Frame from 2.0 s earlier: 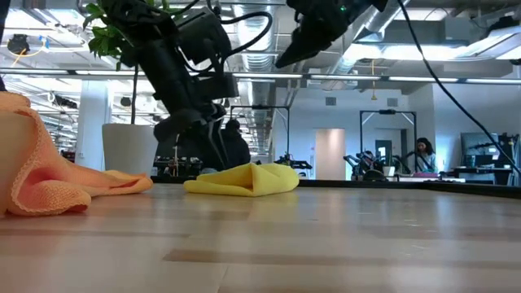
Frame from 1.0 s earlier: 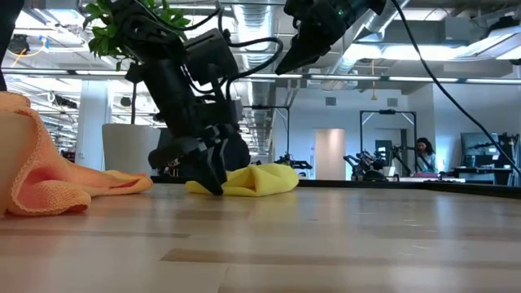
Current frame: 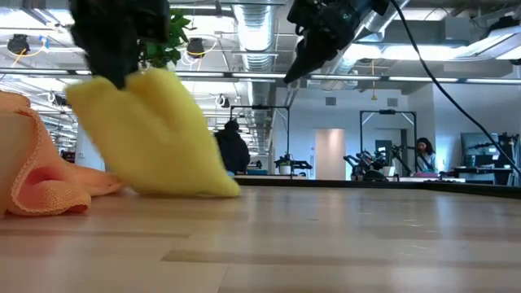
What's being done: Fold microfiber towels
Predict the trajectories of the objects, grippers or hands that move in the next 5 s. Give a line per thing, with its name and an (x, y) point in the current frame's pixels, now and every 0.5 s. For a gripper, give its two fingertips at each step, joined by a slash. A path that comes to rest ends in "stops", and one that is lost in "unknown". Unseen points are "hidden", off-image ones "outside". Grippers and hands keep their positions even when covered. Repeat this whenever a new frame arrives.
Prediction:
yellow microfiber towel: (153, 137) (61, 126) (35, 106) (10, 86) stops
orange microfiber towel: (57, 167) (56, 169) (56, 170) (56, 171) (56, 171) (56, 171) (56, 171) (56, 171) (56, 171) (80, 167) (142, 172)
robot's left gripper: (129, 92)/(129, 92) outside outside outside outside outside outside outside/(11, 129) (27, 155)/(47, 147) (105, 135)/(105, 135) (216, 140)/(216, 140)
robot's right gripper: (289, 76)/(284, 81) (289, 76)/(286, 82) (288, 75)/(286, 82) (288, 75)/(285, 81) (287, 75)/(285, 81) (287, 75)/(285, 81) (286, 67)/(281, 75) (286, 67)/(281, 75) (287, 68)/(281, 75) (300, 66)/(294, 73) (327, 54)/(322, 62)

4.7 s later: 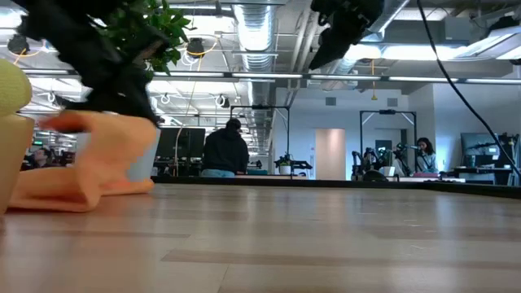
orange microfiber towel: (91, 164) (177, 177) (233, 185) (234, 189) (224, 193) (224, 193) (224, 193) (224, 193) (225, 192) (232, 192) (234, 192)
robot's left gripper: (155, 127)/(155, 127) (265, 143)/(265, 143) (338, 142)/(338, 141) (342, 144)/(348, 139) (313, 130)/(326, 120) (218, 53)/(229, 45) (169, 26)/(177, 18) (164, 17)/(171, 7) (164, 16)/(171, 7) (163, 16)/(170, 7) (154, 23)/(160, 14)
robot's right gripper: (316, 61)/(310, 69) (332, 53)/(326, 61) (354, 51)/(345, 58) (364, 32)/(354, 40) (377, 34)/(364, 42) (371, 44)/(350, 57) (356, 136)/(336, 139) (347, 190)/(334, 184) (354, 196)/(348, 184) (371, 171)/(372, 164) (354, 159)/(354, 159)

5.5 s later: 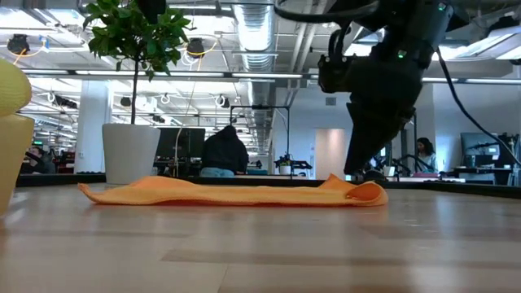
orange microfiber towel: (234, 192) (235, 192) (236, 191) (238, 190) (236, 190) (236, 190) (236, 190) (239, 190) (239, 190) (243, 182) (247, 175)
robot's left gripper: (153, 23)/(159, 13) (153, 23)/(159, 13) (152, 22)/(158, 13) (123, 55)/(123, 46) (97, 125)/(106, 119) (73, 179)/(92, 176) (77, 190)/(98, 187) (89, 199)/(111, 196) (83, 198)/(104, 198) (92, 198)/(93, 198) (107, 156)/(107, 156)
robot's right gripper: (346, 173)/(348, 173) (364, 197)/(366, 194) (379, 201)/(379, 200) (368, 178)/(368, 178) (364, 174)/(364, 175) (364, 175)/(364, 175) (364, 175)/(365, 175) (363, 175)/(363, 175) (364, 175)/(364, 175) (364, 175)/(365, 175) (362, 141)/(362, 141)

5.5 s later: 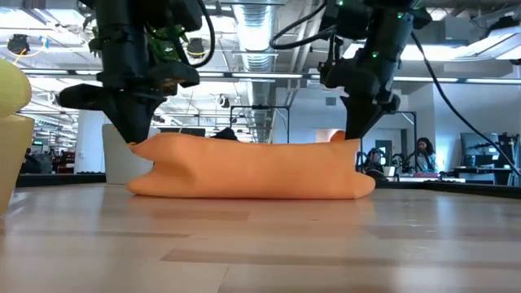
orange microfiber towel: (251, 168) (251, 171) (252, 175) (252, 179) (253, 184) (253, 185) (253, 185) (248, 183) (243, 181) (225, 175) (208, 169)
robot's left gripper: (139, 152)/(139, 152) (150, 155)/(150, 155) (156, 157)/(156, 157) (165, 155)/(169, 155) (157, 160)/(170, 159) (174, 144)/(187, 142) (199, 118)/(211, 114) (207, 107)/(219, 102) (202, 90)/(213, 83) (186, 45)/(195, 36) (171, 44)/(180, 36)
robot's right gripper: (347, 146)/(347, 146) (335, 144)/(335, 144) (332, 149)/(332, 149) (327, 148)/(331, 147) (329, 150)/(334, 149) (357, 171)/(345, 167) (367, 192)/(355, 186) (359, 191)/(357, 190) (315, 153)/(315, 152) (249, 139)/(249, 139) (203, 132)/(203, 132)

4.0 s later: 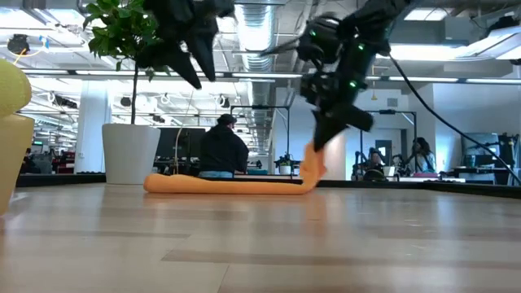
orange microfiber towel: (243, 181) (225, 175) (208, 169) (197, 166) (195, 168) (187, 180) (187, 180) (187, 180) (187, 181) (188, 182) (169, 180)
robot's left gripper: (202, 90)/(213, 83) (186, 45)/(195, 36) (171, 44)/(180, 36) (163, 49)/(172, 41) (161, 50)/(170, 42) (151, 54)/(160, 48) (136, 87)/(137, 80) (175, 125)/(169, 122) (181, 176)/(176, 182) (174, 189)/(168, 196) (161, 202)/(161, 203)
robot's right gripper: (315, 153)/(315, 152) (249, 139)/(249, 139) (203, 132)/(203, 132) (192, 121)/(192, 120) (189, 120)/(189, 117) (191, 108)/(192, 103) (251, 65)/(249, 68) (270, 48)/(268, 53) (274, 51)/(273, 57) (274, 52)/(273, 58) (277, 56)/(277, 61)

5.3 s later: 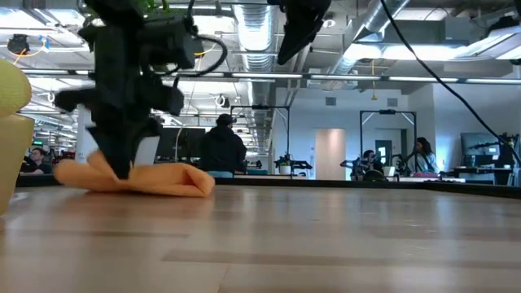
orange microfiber towel: (137, 177) (86, 147) (43, 123) (36, 120) (16, 88) (9, 82) (5, 83) (2, 83) (4, 92) stops
robot's left gripper: (126, 183)/(125, 183) (58, 112)/(58, 112) outside outside outside outside outside outside outside outside outside
robot's right gripper: (280, 58)/(279, 63) (285, 45)/(279, 58) (288, 20)/(277, 41) (276, 10)/(265, 32) (278, 0)/(265, 25) outside/(267, 16) outside/(269, 8) outside/(269, 8) outside outside outside

